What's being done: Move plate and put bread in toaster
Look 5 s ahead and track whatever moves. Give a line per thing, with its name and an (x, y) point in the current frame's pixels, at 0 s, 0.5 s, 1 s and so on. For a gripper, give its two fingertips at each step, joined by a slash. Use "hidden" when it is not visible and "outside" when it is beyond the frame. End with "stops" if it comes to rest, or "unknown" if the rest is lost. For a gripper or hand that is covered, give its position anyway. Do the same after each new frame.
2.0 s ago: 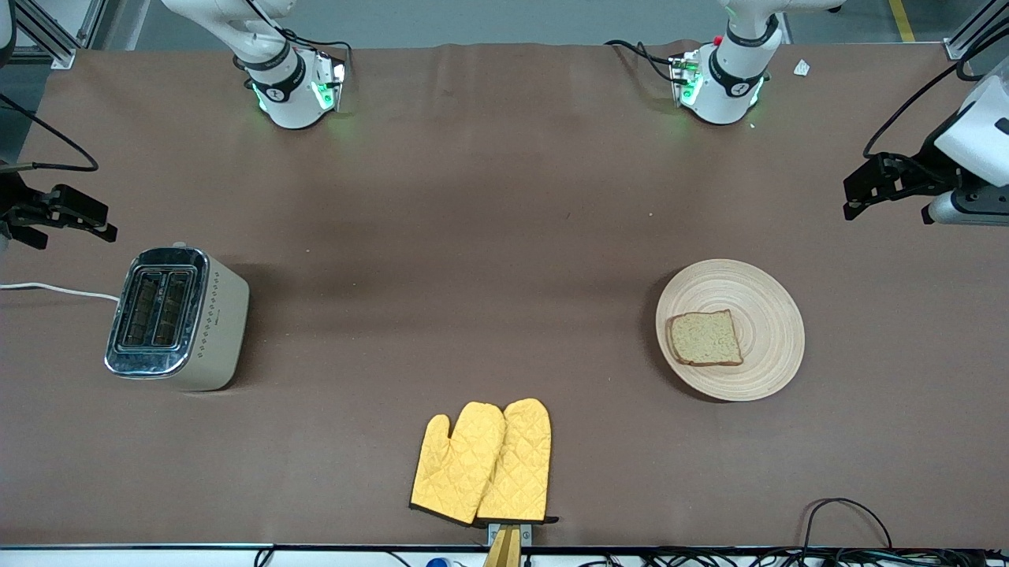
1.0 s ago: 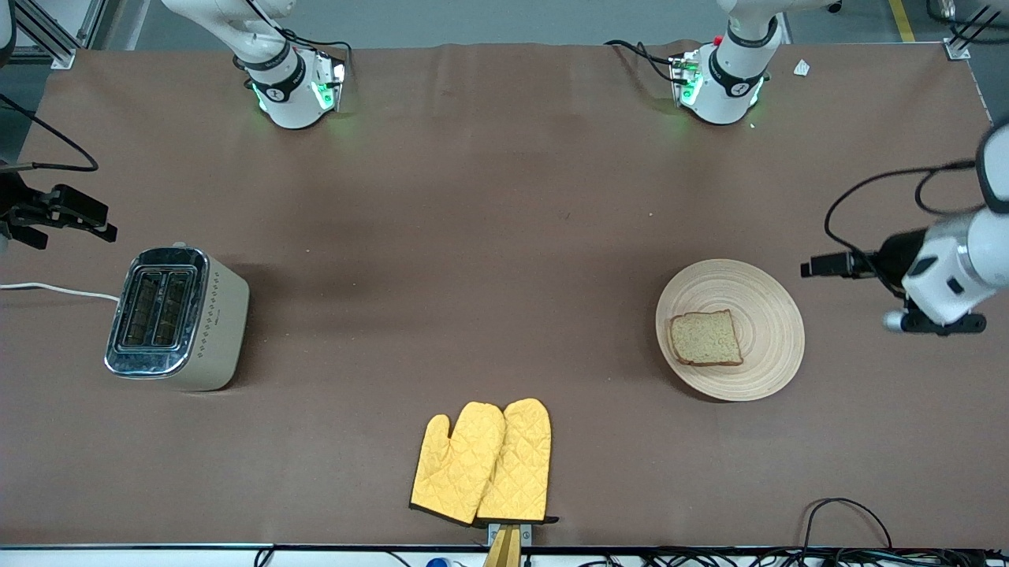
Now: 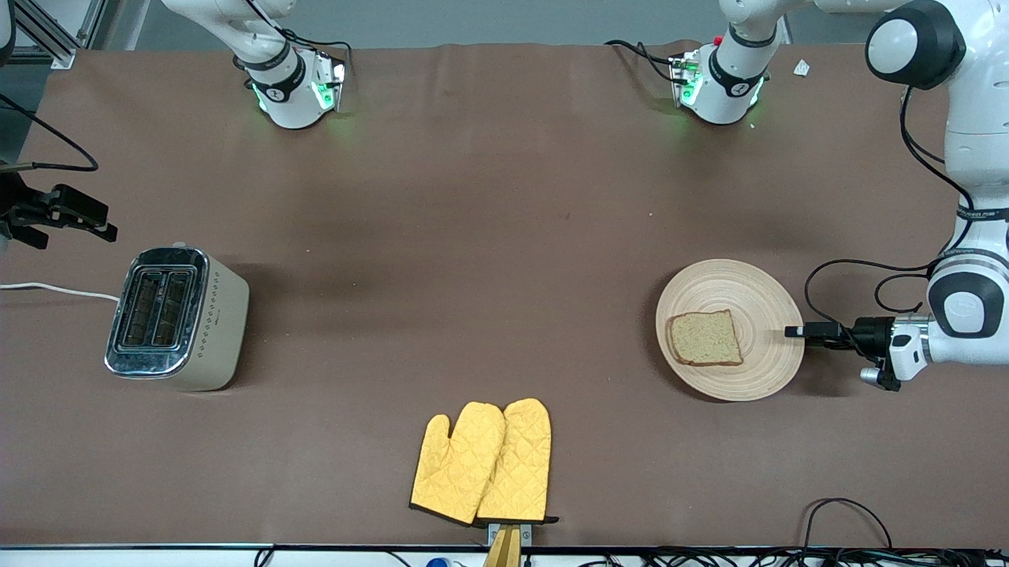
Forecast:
round wooden plate: (730, 329) (724, 329) (679, 331) (546, 342) (487, 330) (427, 319) (400, 313) stops
slice of bread: (705, 339) (698, 338) (650, 339) (518, 351) (460, 339) (402, 327) (377, 321) stops
robot's left gripper: (786, 333)/(802, 340) (780, 336)/(785, 339) (738, 338)/(740, 340) (585, 346)/(588, 347) (473, 319)/(477, 320) (449, 312)/(456, 315) (502, 340)/(526, 349) (676, 347)/(702, 361) (797, 325)/(848, 351) (888, 243)/(968, 267) (861, 196)/(940, 204)
robot's right gripper: (49, 243)/(113, 236) (49, 243)/(113, 236) (56, 246)/(118, 239) (156, 304)/(208, 299) (244, 332)/(292, 325) (296, 327)/(338, 320) (322, 321)/(347, 317) (326, 322)/(348, 318) (329, 322)/(348, 318) (334, 320)/(348, 318) (339, 321)/(351, 318)

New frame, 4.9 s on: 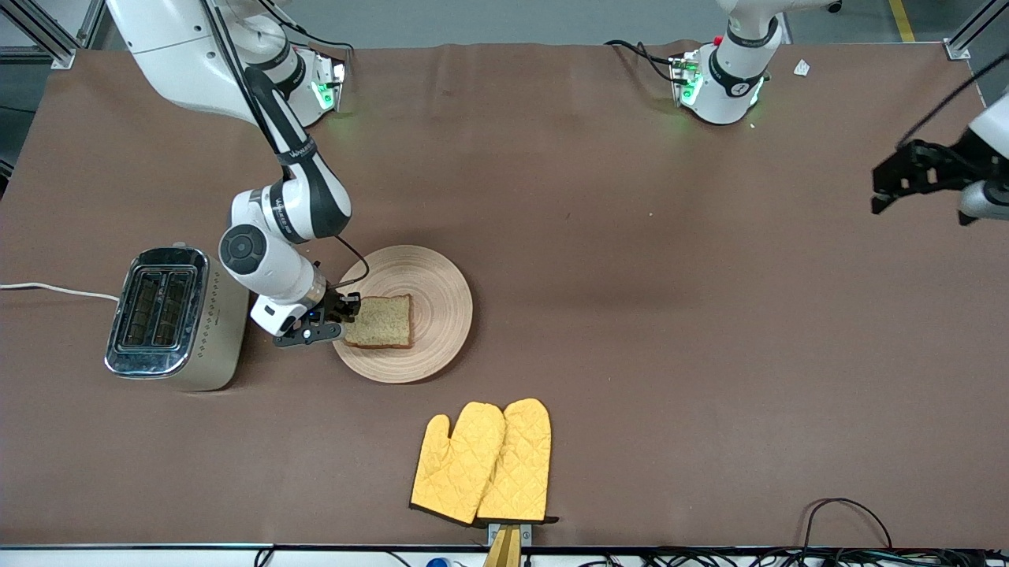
slice of bread: (377, 321) (377, 321) (367, 321) (317, 321) (230, 310) (161, 298) (153, 298) (158, 301) (161, 306) (161, 315) (161, 315)
robot's left gripper: (877, 206)/(956, 217) (851, 177)/(926, 182) (852, 180)/(925, 186) (852, 184)/(924, 191) stops
robot's right gripper: (338, 320)/(351, 318) (339, 321)/(351, 319) (344, 321)/(345, 321) (297, 313)/(298, 313) (199, 299)/(201, 299) (109, 280)/(111, 280) (81, 275)/(83, 275) (99, 280)/(101, 280) (116, 296)/(118, 296) (124, 306)/(128, 306) (137, 301)/(178, 310)

